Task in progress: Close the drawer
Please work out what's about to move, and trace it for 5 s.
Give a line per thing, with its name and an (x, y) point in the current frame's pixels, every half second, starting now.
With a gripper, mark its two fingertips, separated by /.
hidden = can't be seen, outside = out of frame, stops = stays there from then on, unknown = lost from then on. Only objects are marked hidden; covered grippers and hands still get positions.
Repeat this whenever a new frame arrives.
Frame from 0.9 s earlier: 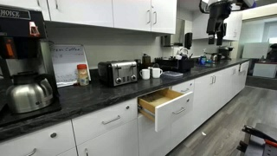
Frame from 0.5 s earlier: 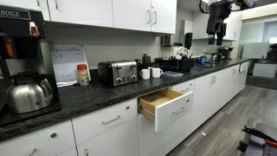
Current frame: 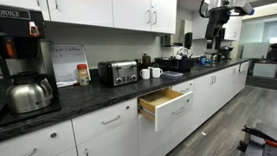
white-fronted wooden drawer: (165, 107) (165, 107) (165, 107) (165, 107) (165, 107) (165, 107) (165, 107) (165, 106) (161, 105) (157, 103) (153, 101)
gripper: (216, 50)/(210, 50) (216, 73)/(210, 75) (214, 91)/(208, 94) (209, 96)/(203, 100) (208, 96)/(203, 100) (200, 101)/(195, 106) (192, 102)/(186, 108) (184, 100)/(178, 106) (178, 99)/(172, 104) (173, 98)/(167, 103) (169, 96)/(163, 101)

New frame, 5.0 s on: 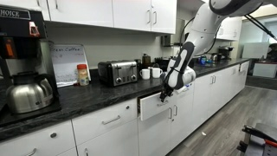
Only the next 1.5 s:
gripper: (169, 96)/(163, 101) (164, 94)/(158, 99) (168, 96)/(162, 101) (181, 92)/(176, 97)

